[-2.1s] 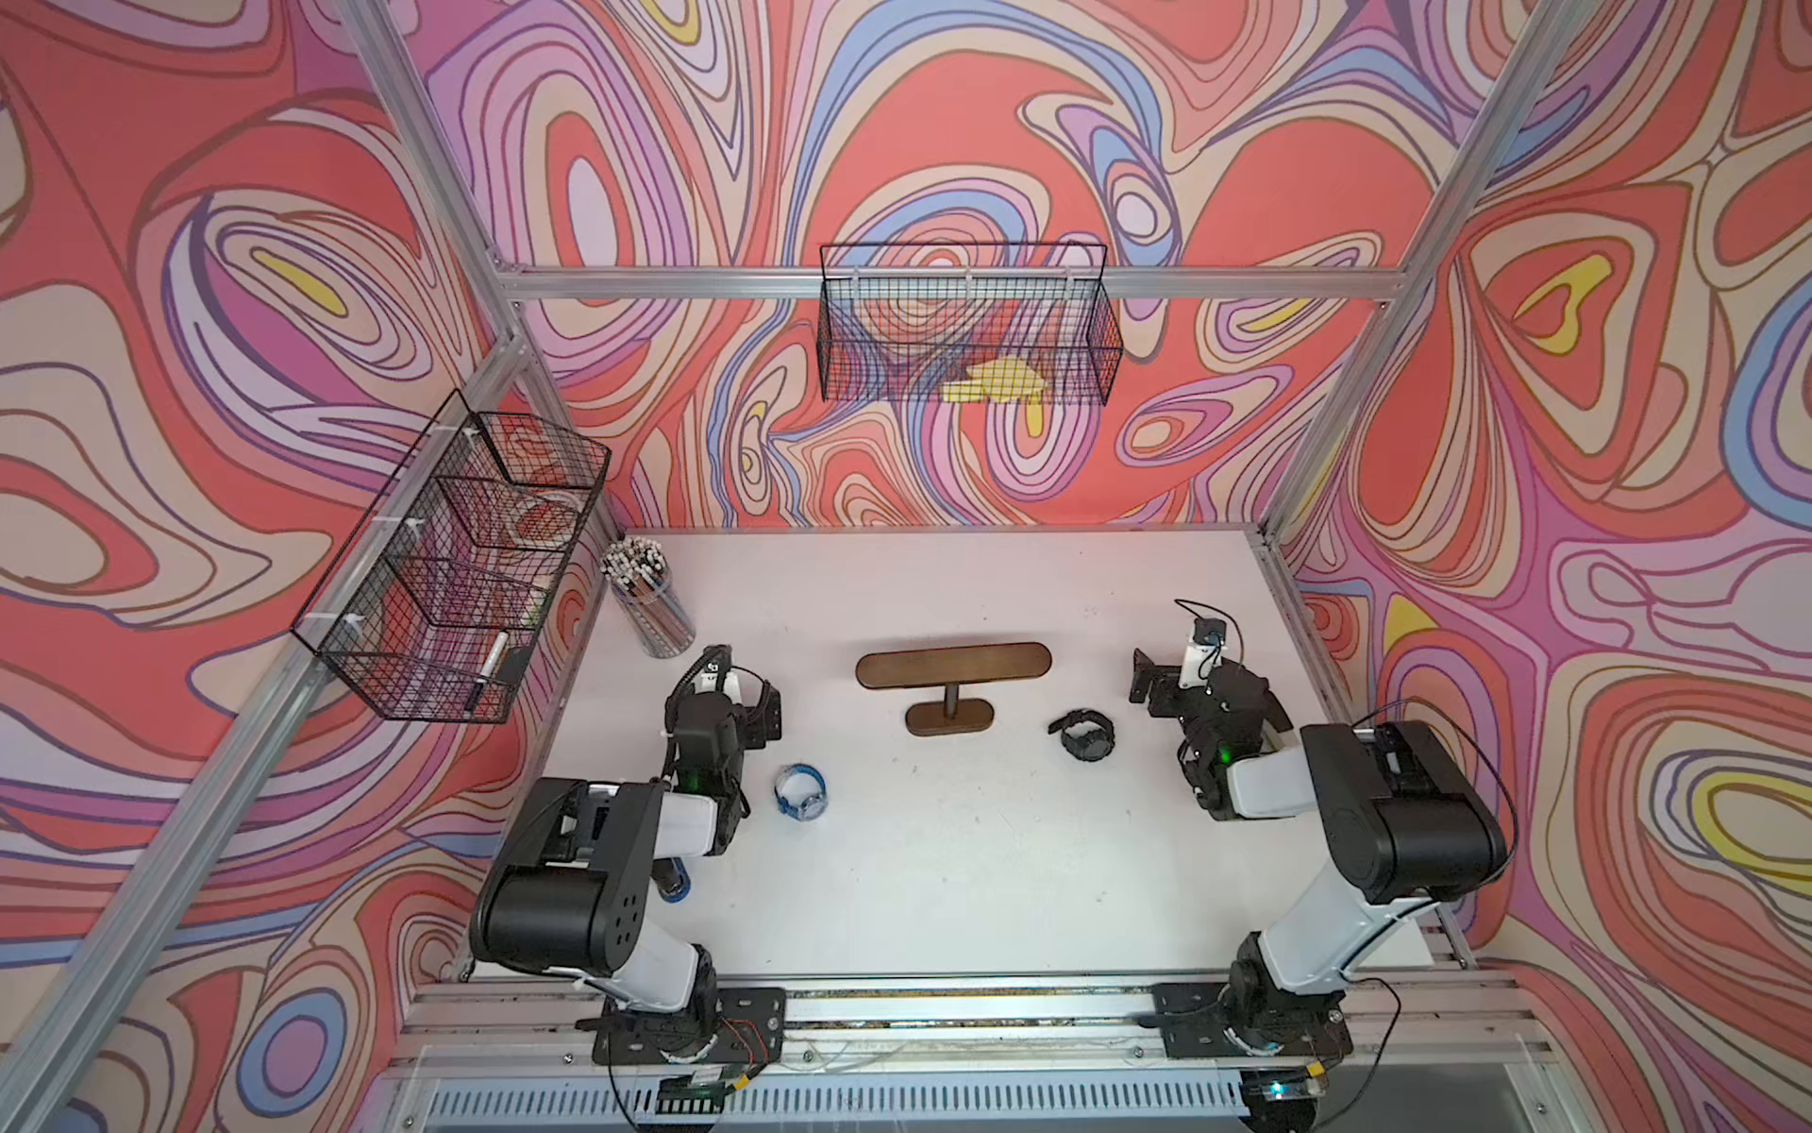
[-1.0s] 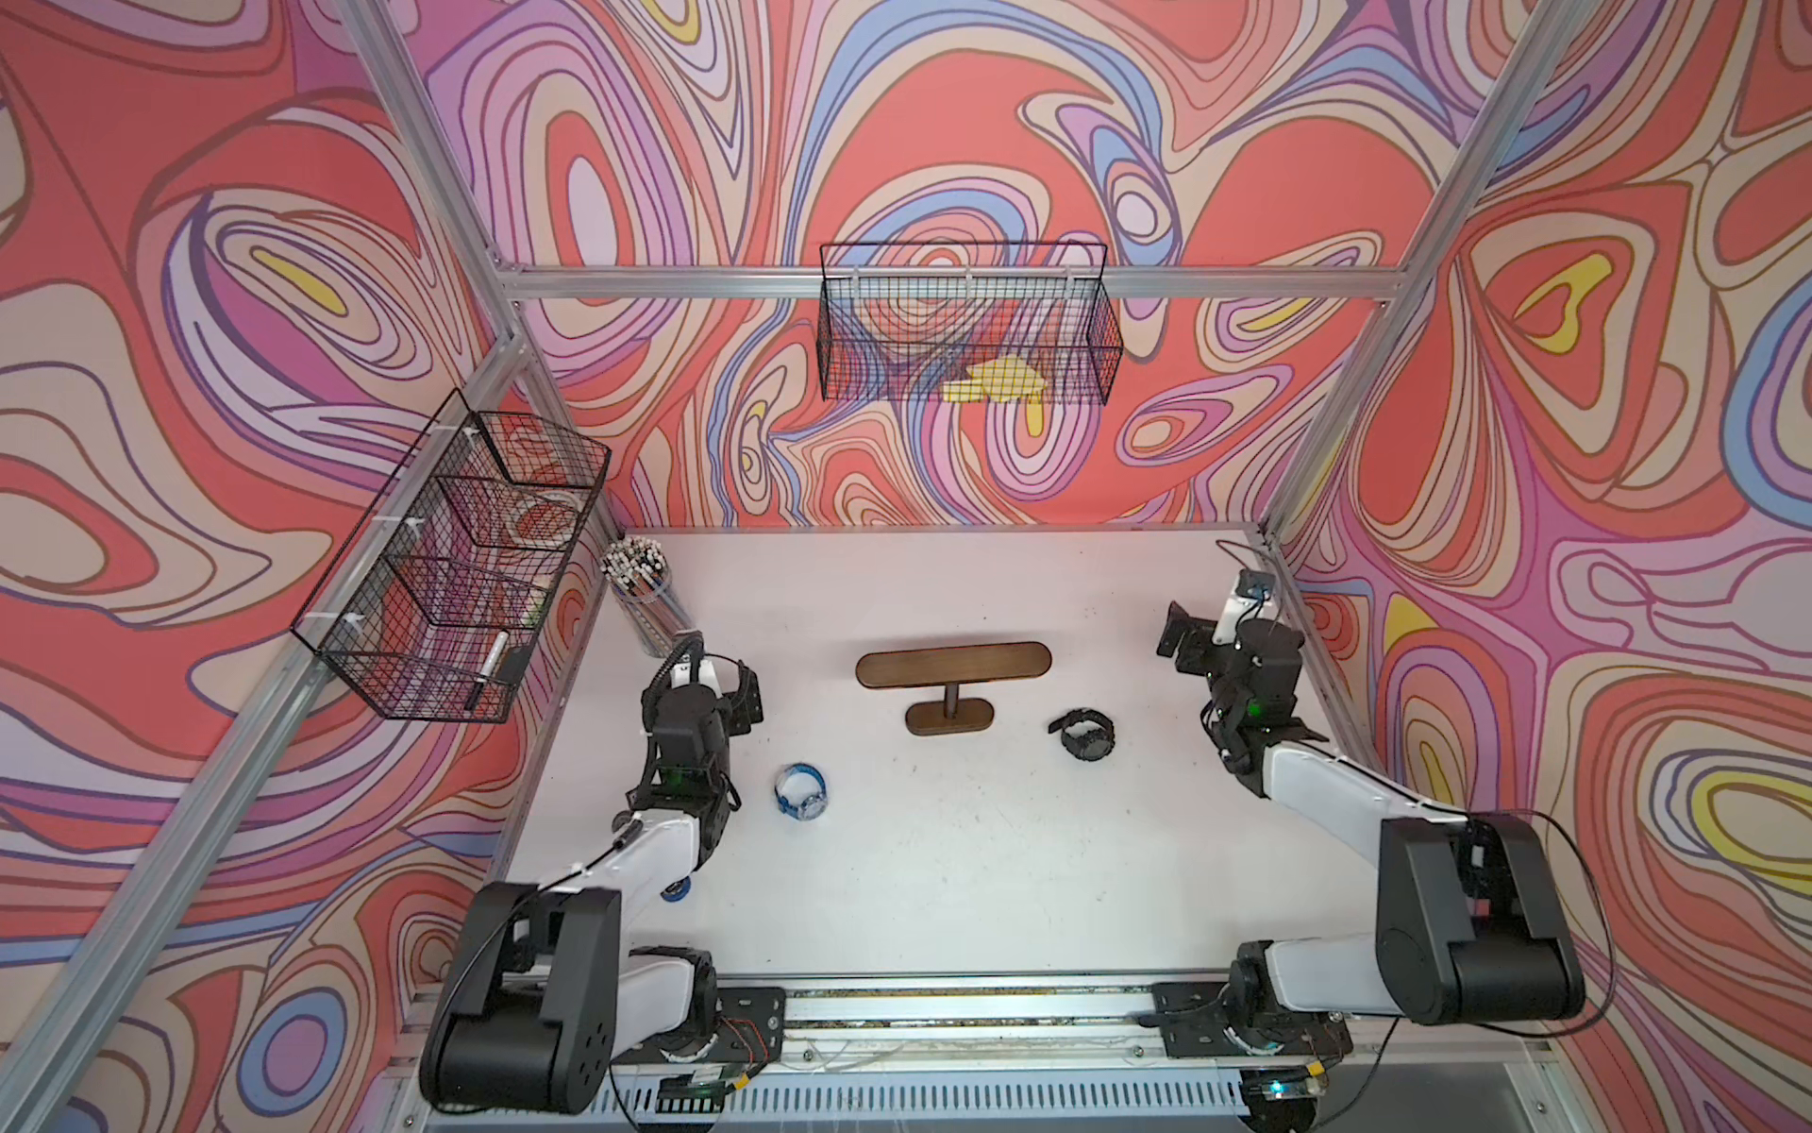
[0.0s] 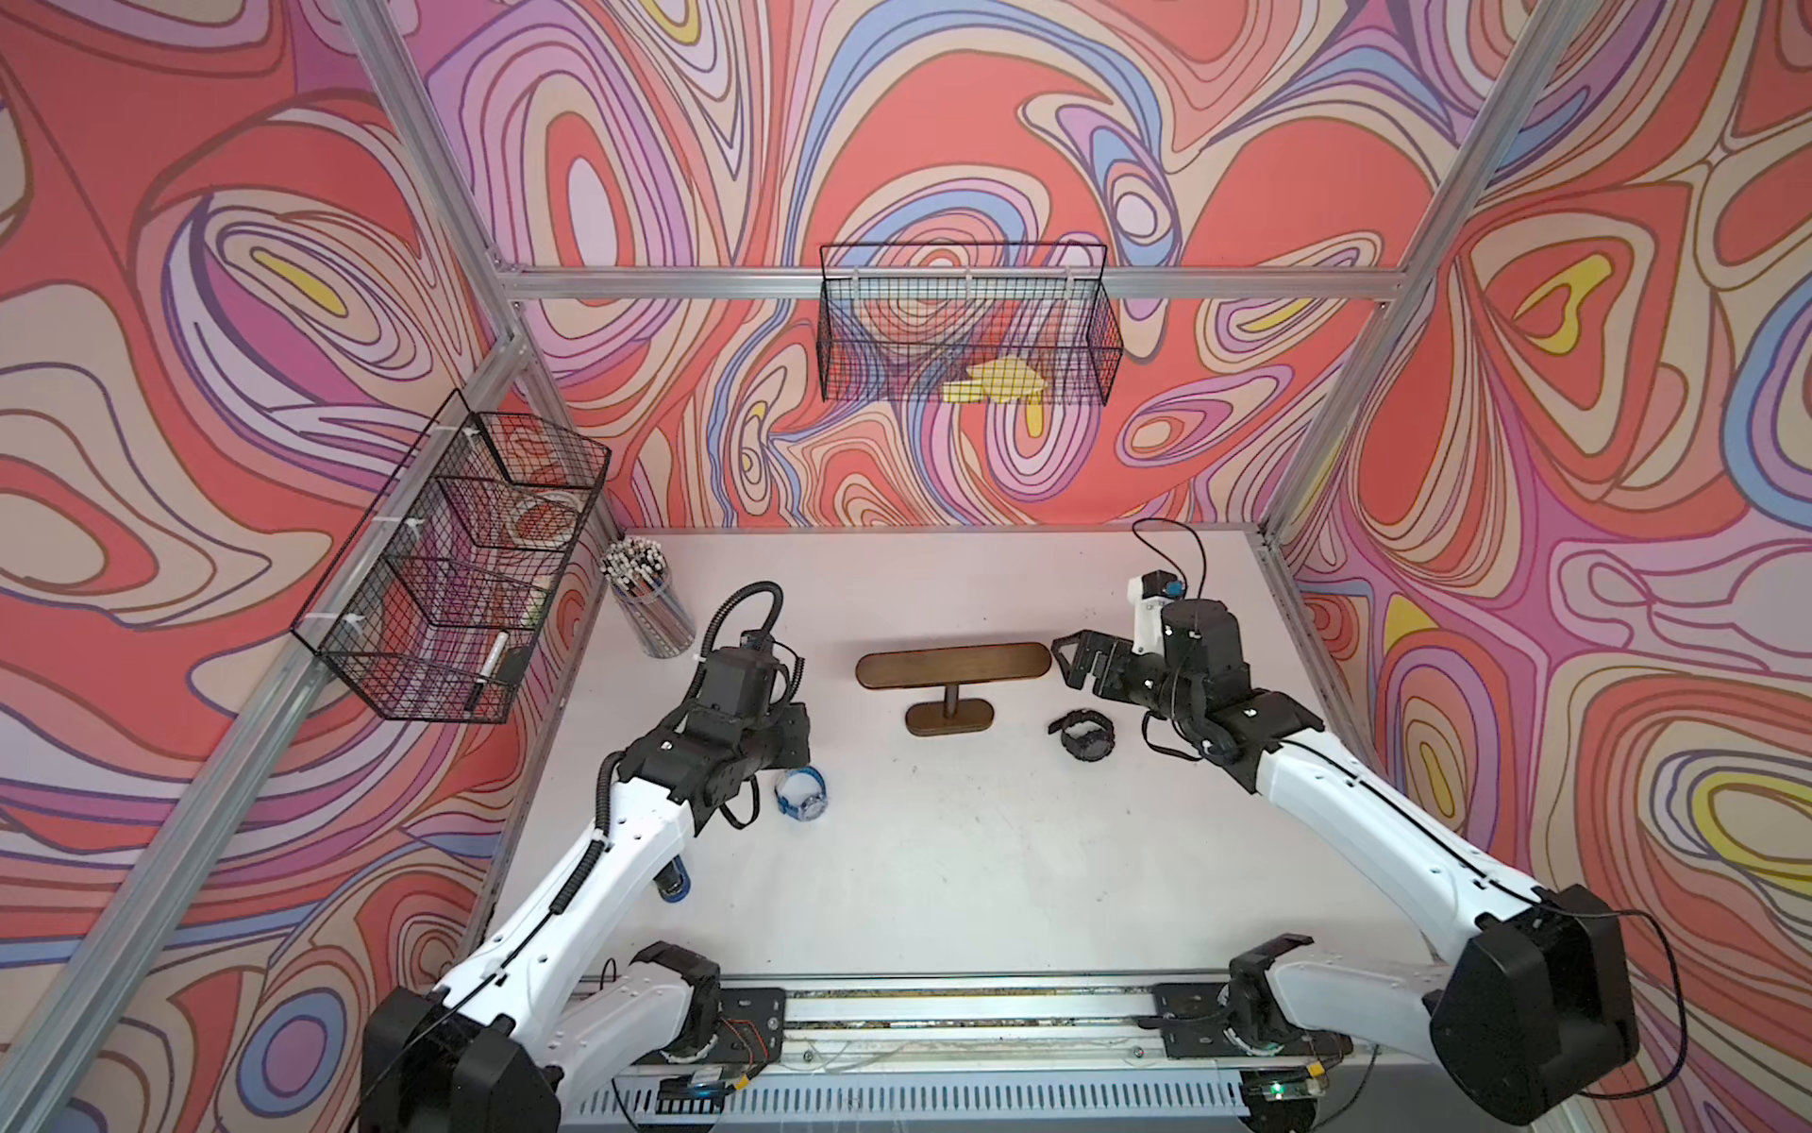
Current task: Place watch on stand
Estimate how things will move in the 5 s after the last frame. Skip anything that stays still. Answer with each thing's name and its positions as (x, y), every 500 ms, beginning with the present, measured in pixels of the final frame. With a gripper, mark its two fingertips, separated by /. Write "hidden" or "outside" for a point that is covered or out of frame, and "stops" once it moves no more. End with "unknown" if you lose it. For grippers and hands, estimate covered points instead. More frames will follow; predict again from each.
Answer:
blue watch: (801, 790) (801, 790) (801, 790) hidden hidden (807, 807) (841, 786) (922, 735) (976, 707) stops
robot's left gripper: (776, 726)/(808, 724) (795, 778)/(826, 780) (795, 793)/(825, 795) (799, 794)/(829, 795) (810, 806)/(833, 808) (816, 809)/(830, 810) (855, 774)/(867, 775) (952, 731)/(958, 729) (978, 696)/(978, 691) stops
robot's right gripper: (1053, 645)/(1111, 658) (988, 682)/(1041, 693) (960, 719)/(1014, 727) (963, 720)/(1018, 727) (964, 719)/(1019, 726) (966, 720)/(1021, 727) (969, 736)/(1024, 733) (1012, 693)/(1060, 684) (1024, 697)/(1054, 687) (999, 703)/(1023, 691) (978, 692)/(995, 682)

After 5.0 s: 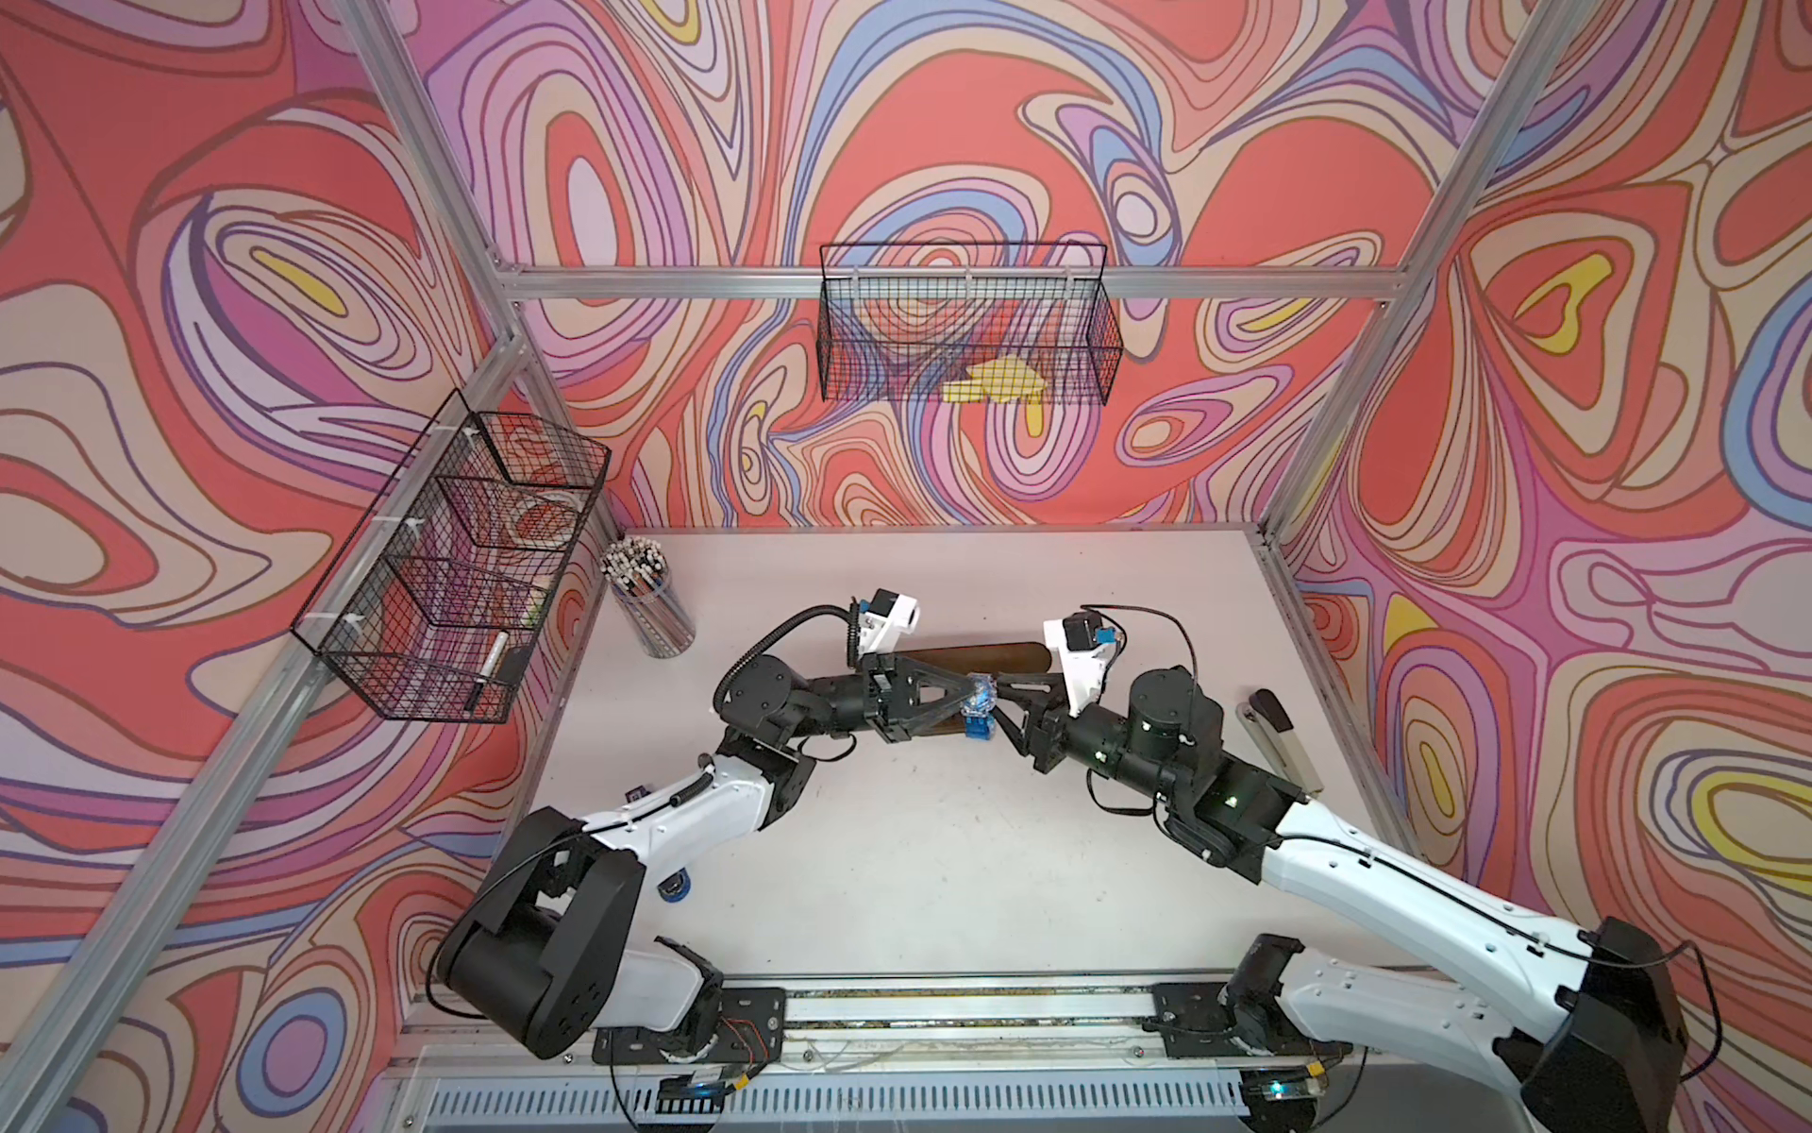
blue watch: (977, 708) (977, 711) (971, 708) (975, 705) (967, 712) (941, 735) (934, 743) (930, 739) (924, 716) stops
robot's left gripper: (976, 695)/(975, 690) (975, 699)/(973, 694) (973, 694)/(971, 689) (961, 659)/(975, 656) (873, 718)/(932, 746) (890, 717)/(945, 741) (899, 720)/(947, 738) (901, 723)/(951, 741) (890, 745)/(935, 764) (908, 725)/(946, 741) (902, 720)/(930, 729)
robot's right gripper: (979, 692)/(996, 682) (974, 689)/(985, 681) (973, 687)/(975, 686) (994, 685)/(996, 684) (979, 699)/(981, 698) (947, 726)/(948, 724) (937, 727)/(939, 726) (941, 724)/(943, 722) (945, 702)/(948, 701) stops

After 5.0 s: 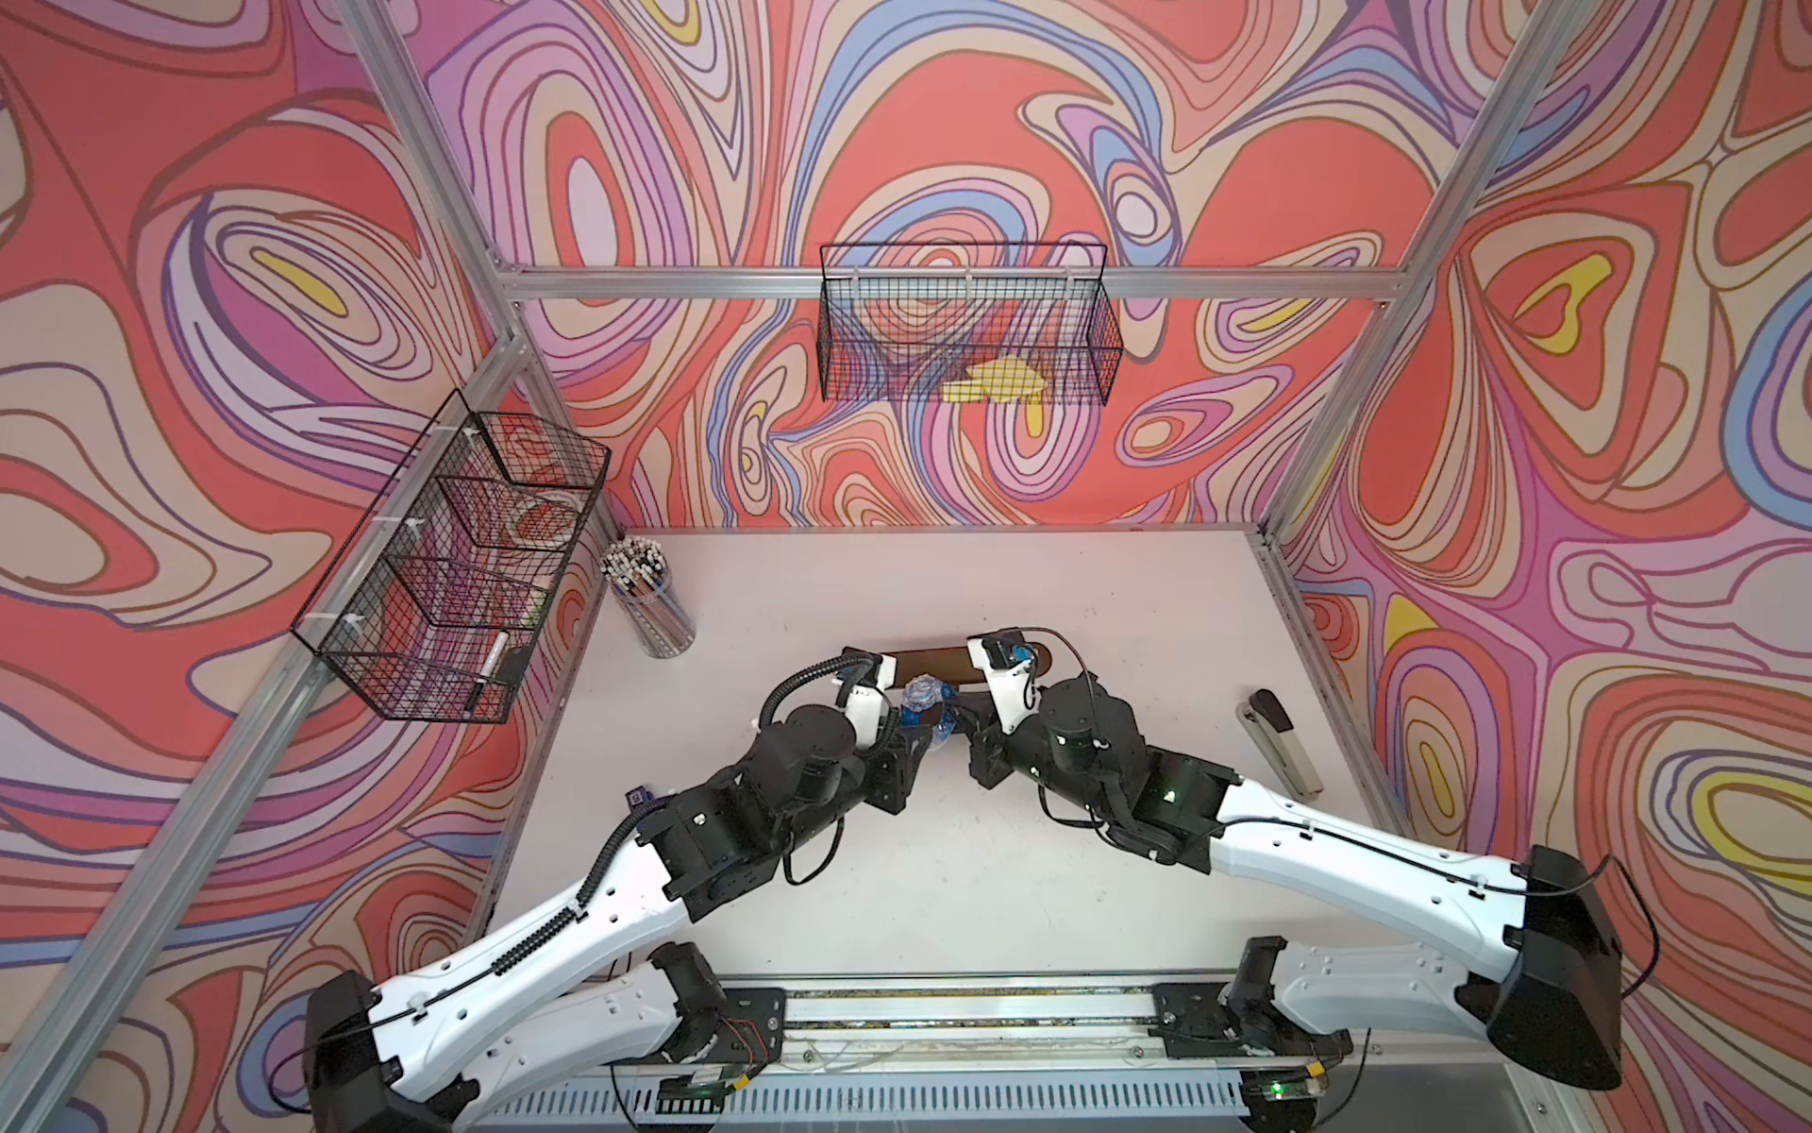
blue watch: (923, 708) (918, 711) (915, 720) (916, 759) (919, 770) (916, 763) (925, 751) (946, 735) stops
robot's left gripper: (902, 720)/(930, 729) (901, 711)/(905, 712) (898, 707)/(903, 709) (915, 741)/(920, 746) (930, 739)/(934, 744) (927, 733)/(931, 737) (860, 686)/(926, 738) (856, 689)/(914, 740) (902, 699)/(954, 730) (915, 699)/(965, 724) (925, 697)/(964, 715)
robot's right gripper: (947, 702)/(949, 700) (933, 716)/(935, 714) (940, 725)/(962, 709) (946, 777)/(958, 753) (922, 801)/(925, 787) (911, 793)/(912, 789) (914, 777)/(916, 773) (942, 735)/(944, 732) (940, 748)/(942, 745) (933, 750)/(935, 747) (927, 755)/(929, 752)

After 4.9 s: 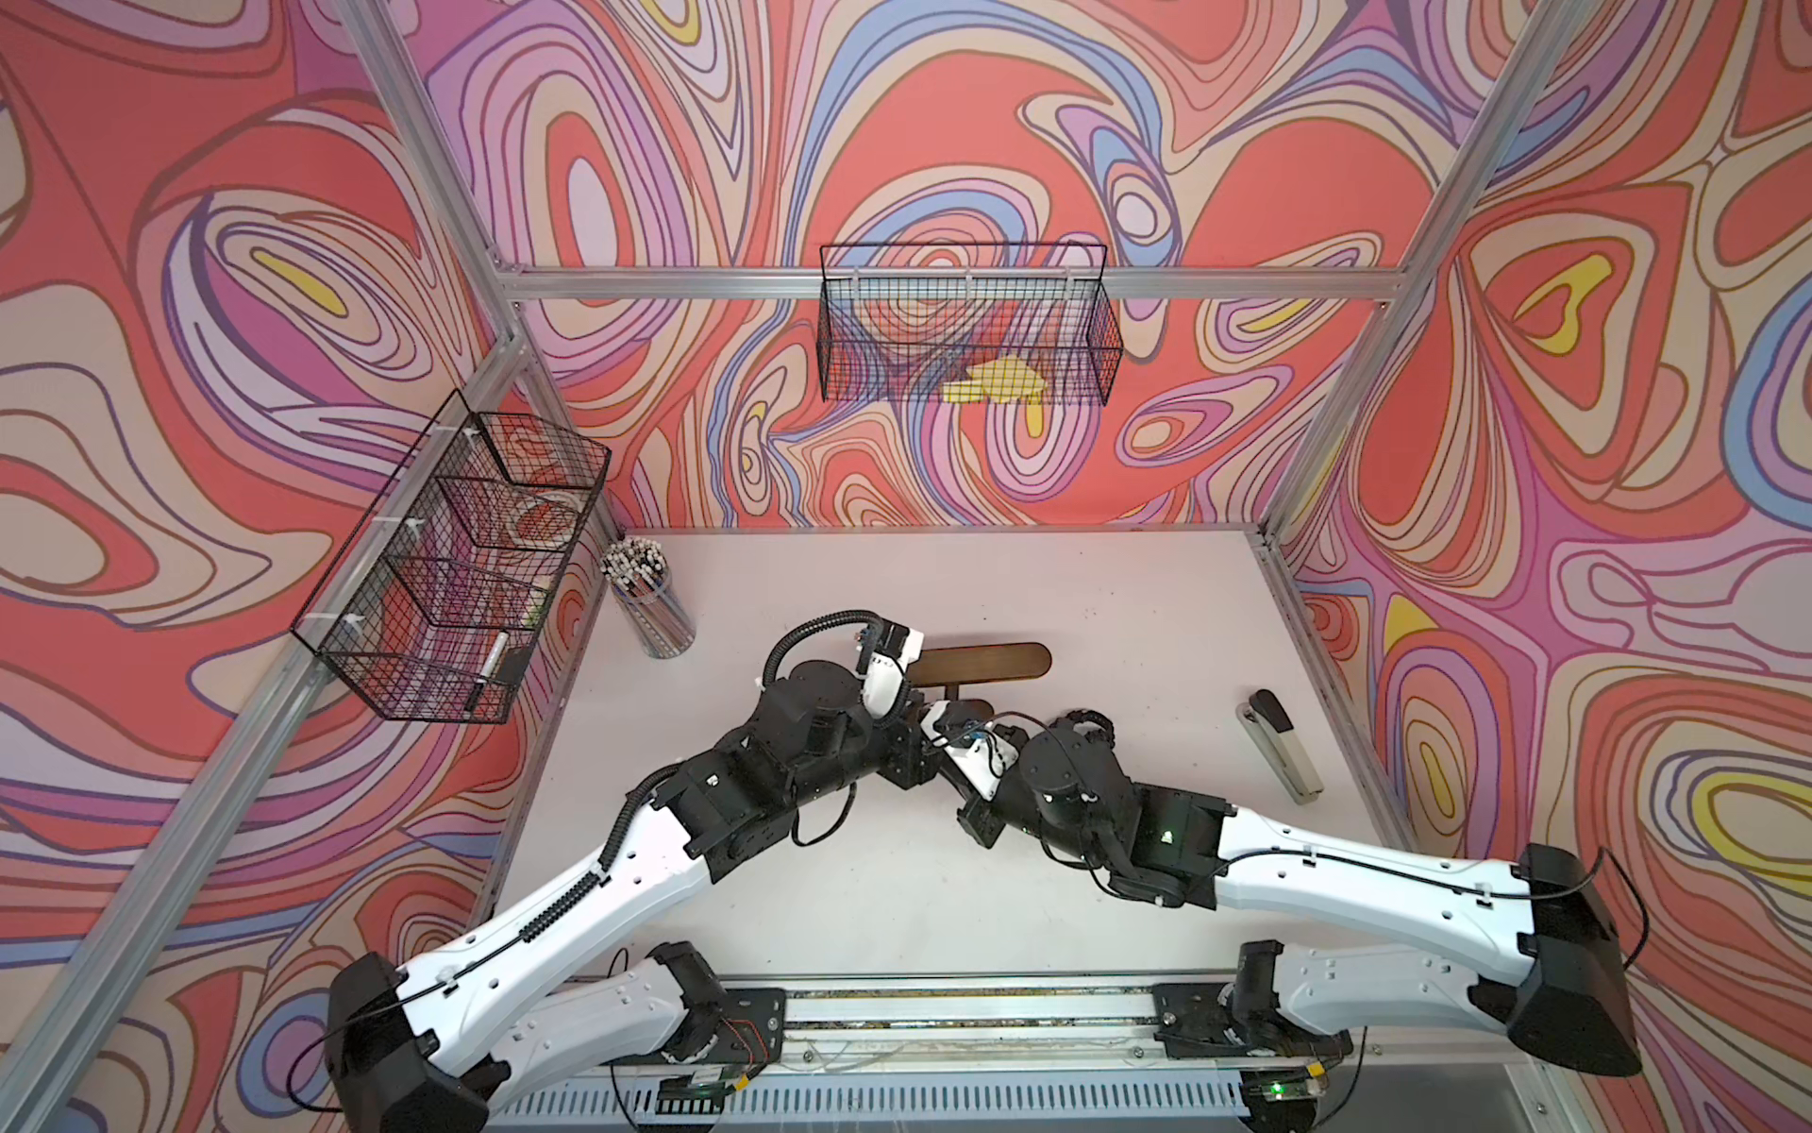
robot's left gripper: (924, 697)/(965, 716) (916, 699)/(954, 717) (913, 702)/(945, 718) (912, 697)/(940, 711) (880, 684)/(910, 697) (841, 672)/(874, 681) (814, 670)/(846, 674) (833, 668)/(863, 675) (837, 666)/(866, 672) (837, 668)/(867, 674) (833, 694)/(863, 697)
robot's right gripper: (927, 756)/(929, 753) (924, 749)/(927, 746) (919, 748)/(921, 745) (917, 743)/(920, 740) (931, 770)/(966, 730) (991, 650)/(1046, 631) (1037, 640)/(1062, 640) (1040, 648)/(1057, 648) stops

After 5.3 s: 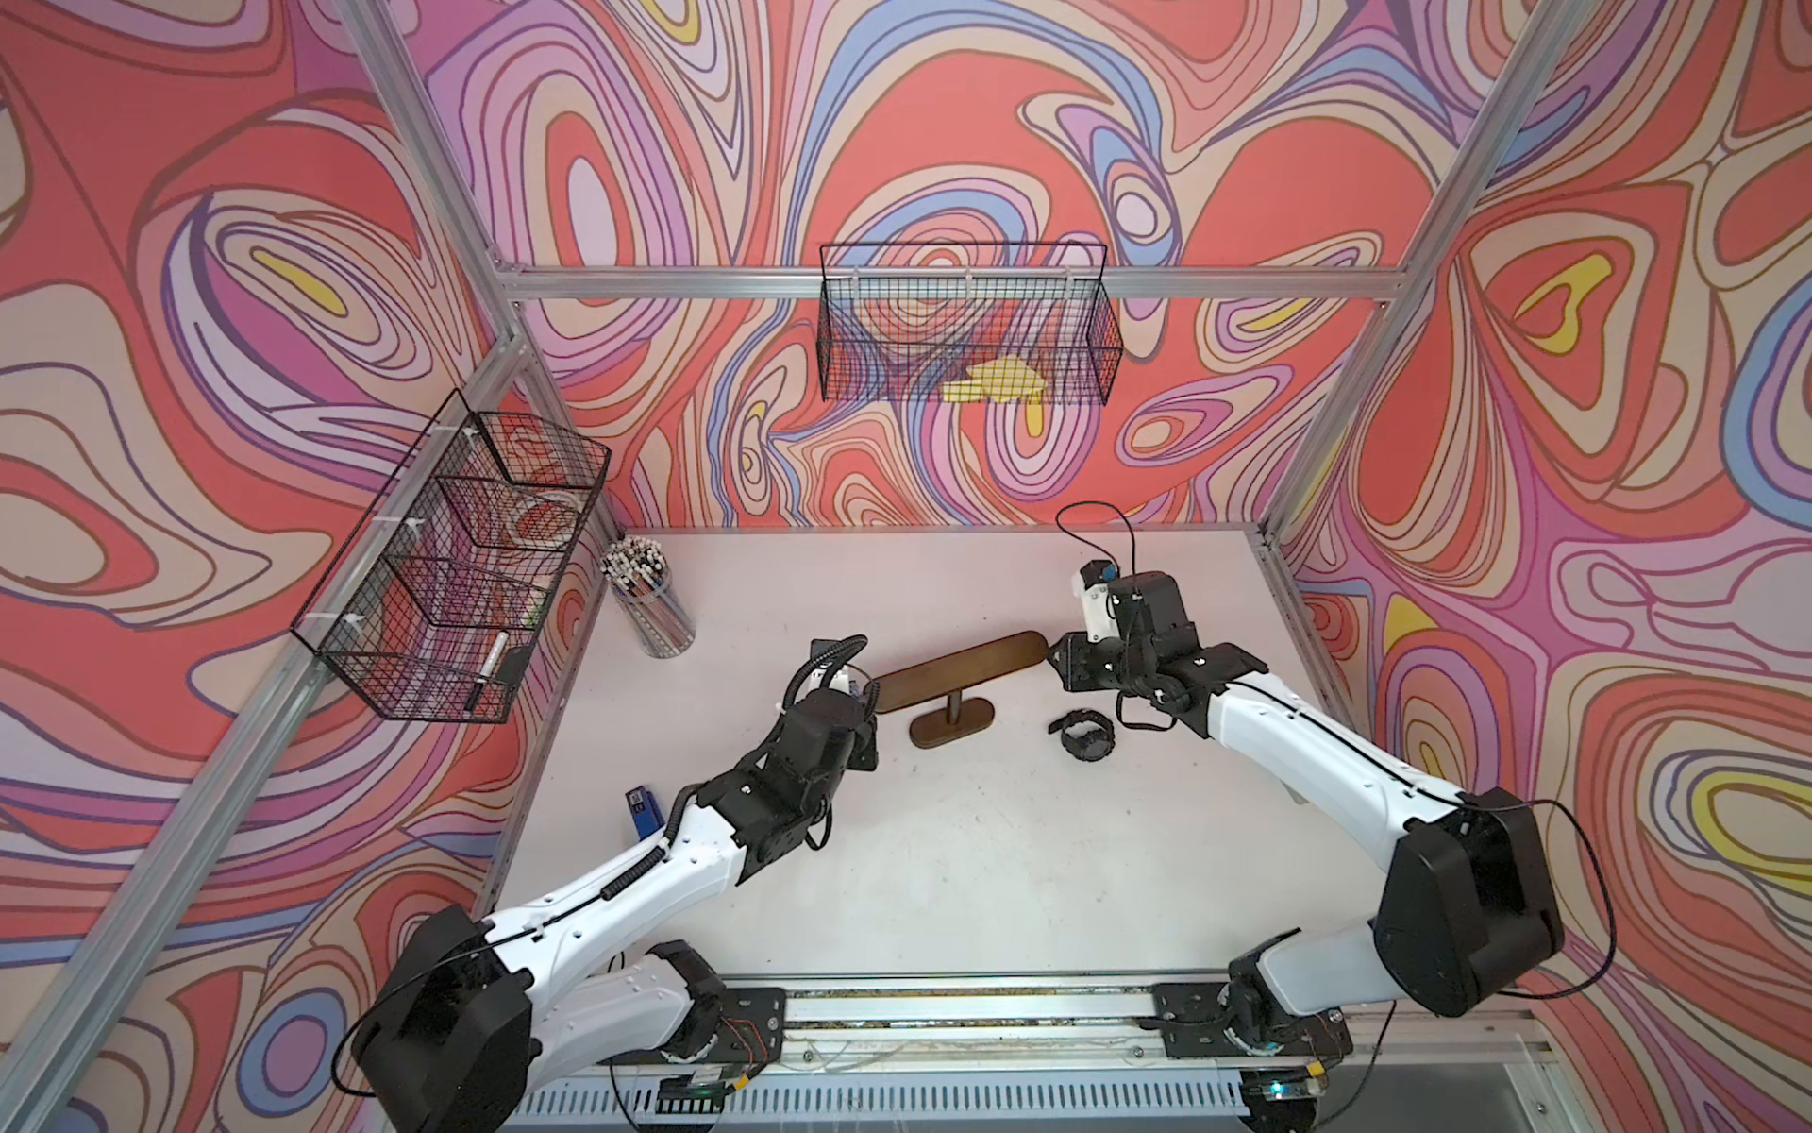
robot's left gripper: (838, 696)/(867, 699) (850, 695)/(880, 697) (864, 689)/(894, 691) (868, 677)/(898, 680) (874, 663)/(904, 667) (883, 656)/(911, 662) (900, 637)/(928, 645) (909, 638)/(937, 646) stops

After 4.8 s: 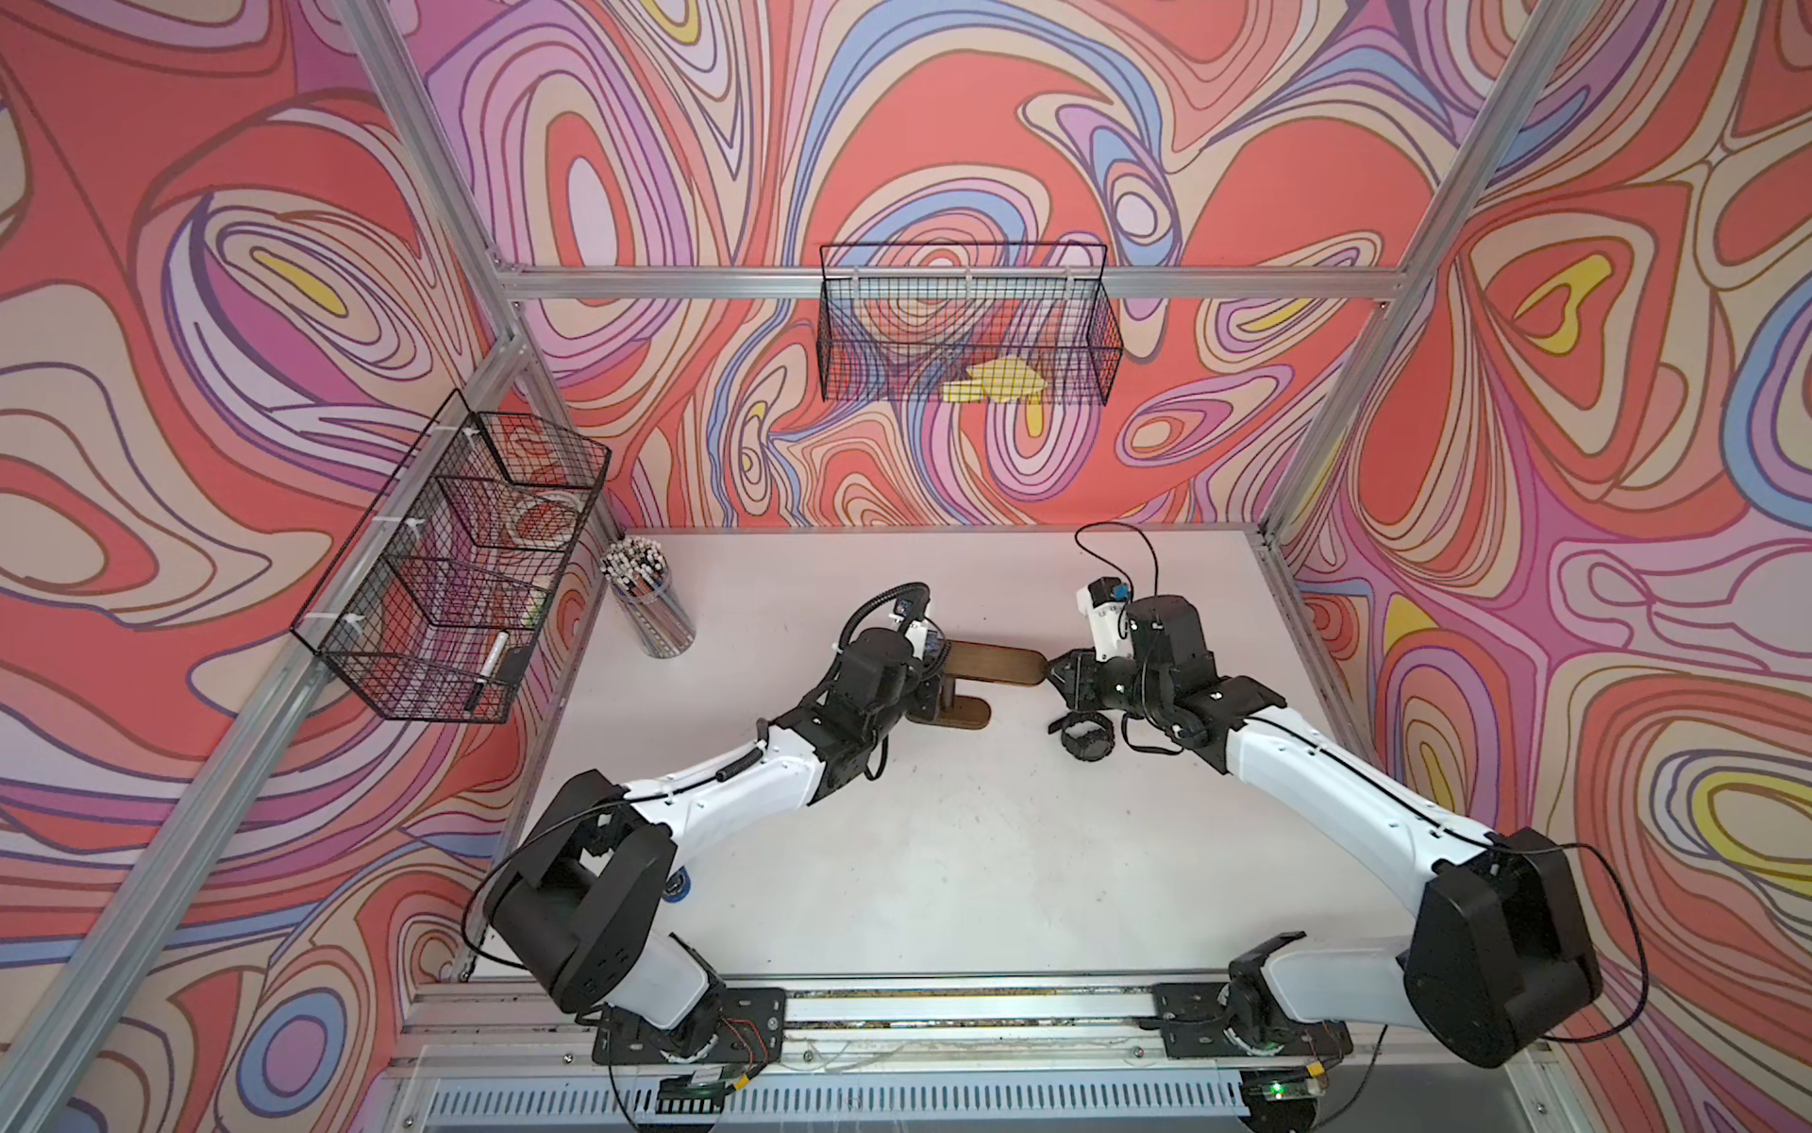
robot's left gripper: (918, 645)/(944, 655) (915, 646)/(948, 657) (912, 643)/(951, 658) (910, 635)/(955, 654) (878, 618)/(931, 636) (873, 710)/(920, 732) (875, 746)/(920, 769) (878, 749)/(922, 772) (882, 748)/(925, 770) (883, 749)/(926, 771) (931, 747)/(965, 778)
robot's right gripper: (1044, 668)/(1055, 668) (1045, 670)/(1055, 670) (1048, 675)/(1058, 675) (1049, 676)/(1060, 675) (1069, 690)/(1080, 690) (1101, 751)/(1113, 756) (1090, 715)/(1117, 732) (1089, 727)/(1114, 741) (1094, 737)/(1110, 746) (1100, 744)/(1111, 749) (1081, 736)/(1089, 744)

